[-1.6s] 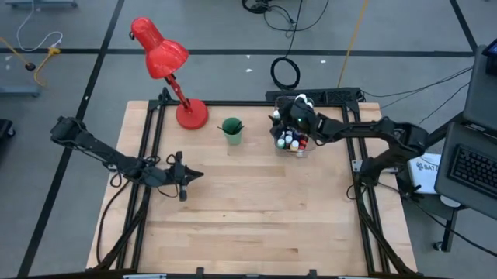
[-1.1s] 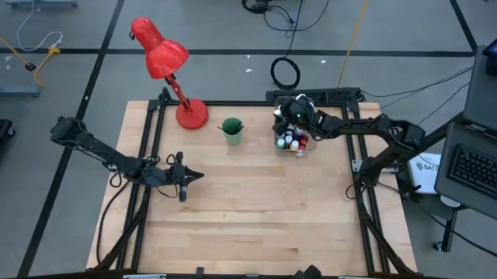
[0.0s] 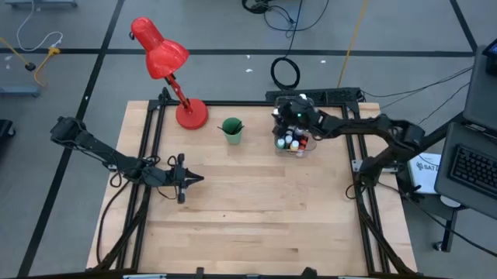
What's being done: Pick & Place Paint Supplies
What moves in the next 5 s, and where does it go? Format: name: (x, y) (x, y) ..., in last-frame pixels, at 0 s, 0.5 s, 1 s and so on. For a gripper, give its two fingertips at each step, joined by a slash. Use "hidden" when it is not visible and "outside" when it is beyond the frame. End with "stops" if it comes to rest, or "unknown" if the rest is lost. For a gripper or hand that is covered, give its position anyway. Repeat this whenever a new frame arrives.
dark paint bottle with white cap: (281, 125) (286, 124) (290, 124) (294, 124) (297, 125) stops
robot's left gripper: (204, 178)/(204, 179) (204, 179)/(204, 181) (204, 179)/(204, 181) (204, 180)/(204, 181) (204, 180)/(204, 181) (204, 180)/(204, 181) (204, 173)/(204, 173) (189, 144)/(189, 144) (188, 138)/(188, 138) (193, 148)/(193, 148) (193, 148)/(193, 148)
robot's right gripper: (272, 113)/(275, 109) (288, 112)/(291, 109) (291, 116)/(294, 113) (288, 116)/(294, 111) (287, 115)/(294, 109) (285, 111)/(290, 104) (311, 147)/(311, 147) (312, 158)/(312, 158) (314, 156)/(314, 156) stops

